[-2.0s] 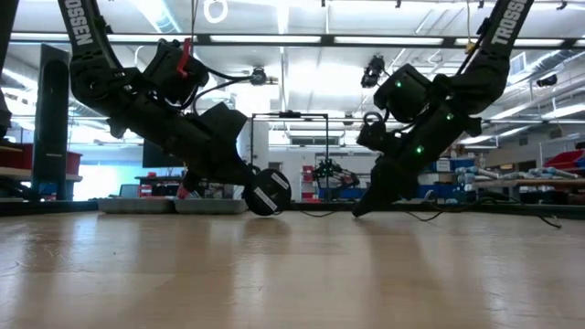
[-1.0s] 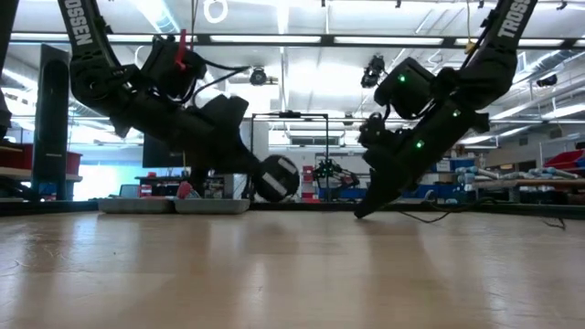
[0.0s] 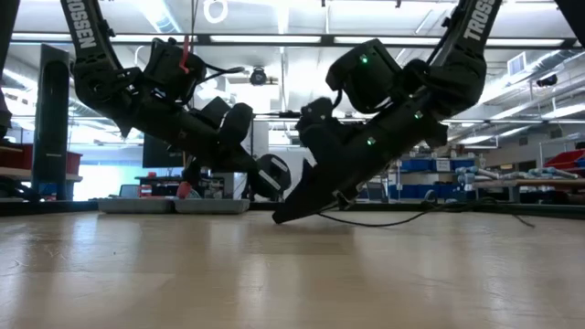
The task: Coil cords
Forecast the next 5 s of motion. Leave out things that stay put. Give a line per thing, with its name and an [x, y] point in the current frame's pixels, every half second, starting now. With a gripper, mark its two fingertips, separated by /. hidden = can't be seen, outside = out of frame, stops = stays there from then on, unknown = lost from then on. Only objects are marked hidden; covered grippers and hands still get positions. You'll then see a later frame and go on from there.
black spool with white labels: [269, 176] [263, 176] [264, 186] [265, 192] [267, 193] [267, 193] [270, 188] [272, 186] [277, 177] [275, 181] [273, 184]
thin black cord: [384, 225] [352, 211] [323, 180] [320, 164] [336, 154] [347, 170] [362, 187] [371, 192] [393, 195] [404, 199] [403, 198]
robot's left gripper: [259, 168]/[259, 168] [254, 168]/[254, 168] [255, 177]/[255, 177] [256, 185]/[256, 185] [257, 188]/[257, 188] [257, 189]/[257, 189] [260, 184]/[260, 184] [262, 179]/[262, 179] [264, 174]/[264, 174] [266, 169]/[266, 169] [263, 174]/[263, 174]
robot's right gripper: [277, 221]/[277, 221] [272, 220]/[272, 220] [234, 170]/[234, 170] [245, 159]/[245, 159] [275, 150]/[275, 150] [314, 176]/[314, 176] [349, 221]/[349, 221] [354, 226]/[355, 226] [387, 202]/[387, 202] [368, 198]/[368, 199] [362, 189]/[366, 193]

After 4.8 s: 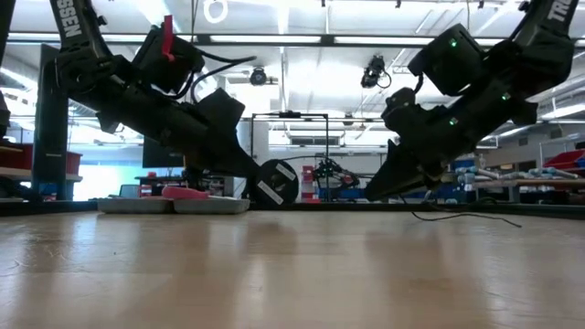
thin black cord: [403, 200] [402, 194] [399, 197] [394, 194] [389, 184] stops
robot's right gripper: [365, 196]/[368, 198] [369, 177]/[373, 181] [358, 147]/[362, 152] [355, 141]/[359, 148] [355, 141]/[359, 147] [355, 141]/[359, 147] [355, 141]/[359, 147] [353, 136]/[357, 143] [347, 120]/[350, 128] [322, 158]/[327, 158] [325, 159]/[331, 158]

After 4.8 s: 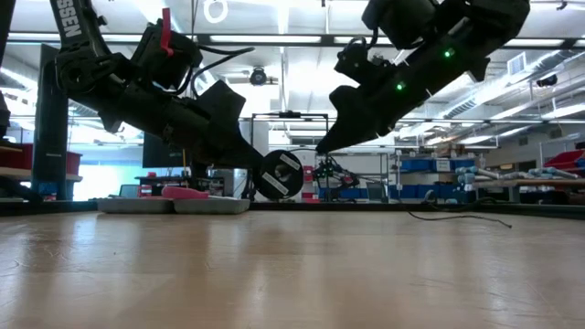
black spool with white labels: [278, 175] [278, 175] [281, 169] [284, 163] [278, 168] [268, 165] [244, 152] [252, 162] [271, 164] [266, 183] [262, 190]
thin black cord: [389, 185] [389, 189] [393, 193] [388, 206] [377, 216] [382, 215] [375, 219] [370, 213] [356, 218] [325, 211] [327, 209]
robot's left gripper: [268, 165]/[268, 165] [267, 165]/[267, 165] [267, 165]/[267, 165] [275, 149]/[275, 149] [266, 164]/[266, 164] [263, 154]/[263, 154] [244, 137]/[244, 137] [251, 147]/[251, 147] [272, 151]/[272, 151] [269, 164]/[269, 164] [263, 180]/[263, 180]
robot's right gripper: [319, 151]/[325, 150] [334, 171]/[339, 171] [339, 176]/[340, 176] [339, 215]/[339, 215] [302, 227]/[302, 227] [352, 227]/[352, 227] [351, 217]/[351, 217] [327, 223]/[327, 223] [266, 196]/[266, 196] [248, 161]/[248, 161] [266, 157]/[266, 157]

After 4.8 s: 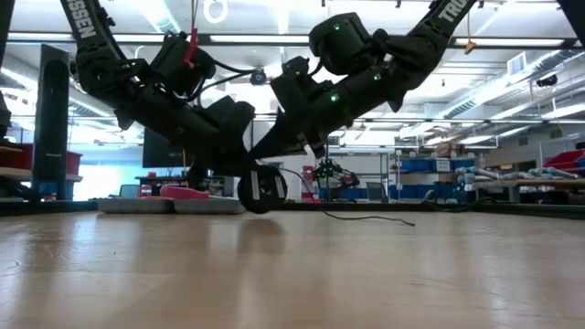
black spool with white labels: [262, 189] [261, 191] [259, 192] [259, 193] [260, 193] [260, 193] [260, 193] [260, 193] [268, 182] [277, 164] [278, 154]
thin black cord: [324, 209] [332, 208] [340, 206] [341, 202] [335, 201] [335, 201] [335, 201] [337, 202] [347, 213] [328, 214] [309, 196]
robot's left gripper: [265, 176]/[265, 176] [261, 183]/[261, 183] [260, 186]/[260, 186] [262, 183]/[262, 183] [263, 182]/[263, 182] [264, 180]/[264, 180] [264, 180]/[264, 180] [264, 179]/[264, 179] [270, 170]/[270, 170] [279, 152]/[279, 152] [276, 141]/[277, 141]
robot's right gripper: [252, 156]/[252, 156] [288, 180]/[289, 180] [314, 200]/[315, 200] [335, 187]/[336, 187] [365, 208]/[366, 208] [345, 197]/[346, 197] [338, 192]/[342, 191] [334, 205]/[338, 204] [339, 216]/[339, 216] [300, 218]/[300, 218] [276, 193]/[276, 193]

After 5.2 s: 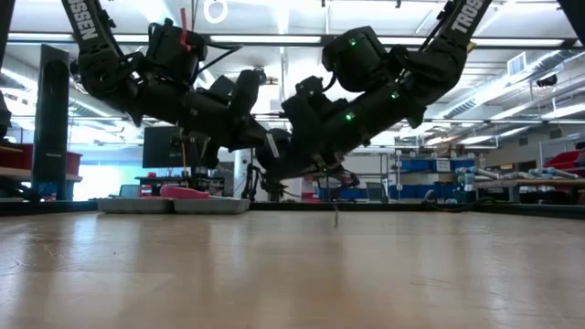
black spool with white labels: [277, 152] [270, 157] [262, 179] [262, 181] [257, 186] [255, 187] [254, 190] [253, 191] [254, 188] stops
thin black cord: [302, 184] [272, 194] [283, 186] [285, 187] [295, 183] [311, 188] [314, 193] [314, 188] stops
robot's left gripper: [277, 141]/[277, 141] [274, 148]/[274, 148] [269, 163]/[269, 163] [268, 167]/[268, 167] [265, 175]/[265, 175] [265, 177]/[265, 177] [265, 178]/[265, 178] [264, 180]/[264, 180] [264, 175]/[264, 175] [267, 170]/[267, 170] [267, 171]/[267, 171]
robot's right gripper: [267, 178]/[267, 178] [236, 186]/[236, 186] [247, 182]/[247, 182] [245, 166]/[245, 166] [263, 156]/[263, 156] [293, 178]/[293, 178] [341, 210]/[342, 210] [388, 215]/[389, 214] [352, 173]/[354, 174] [289, 163]/[293, 163] [274, 177]/[276, 177]

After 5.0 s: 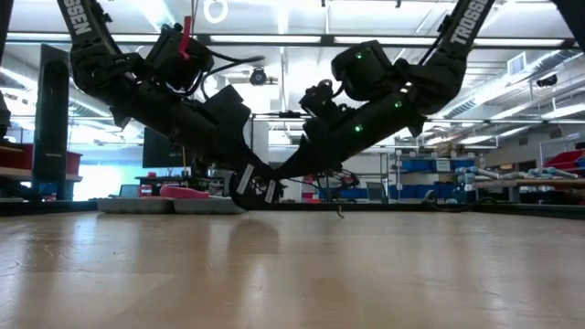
black spool with white labels: [255, 186] [256, 184] [256, 183] [257, 183] [258, 186] [259, 189] [260, 191] [260, 193] [261, 195] stops
robot's left gripper: [267, 171]/[267, 171] [270, 165]/[270, 165] [271, 164]/[271, 164] [270, 160]/[274, 158] [247, 159]/[249, 157] [252, 164]/[253, 163] [254, 174]/[254, 173] [255, 181]/[256, 180] [255, 182]/[255, 182] [257, 180]/[257, 180] [251, 186]/[251, 186]
robot's right gripper: [274, 177]/[276, 177] [275, 181]/[275, 181] [275, 181]/[275, 181] [275, 181]/[275, 181] [276, 184]/[276, 184] [279, 187]/[279, 187] [279, 187]/[279, 187] [280, 189]/[280, 189] [279, 189]/[279, 189] [292, 176]/[292, 177] [381, 166]/[382, 166]

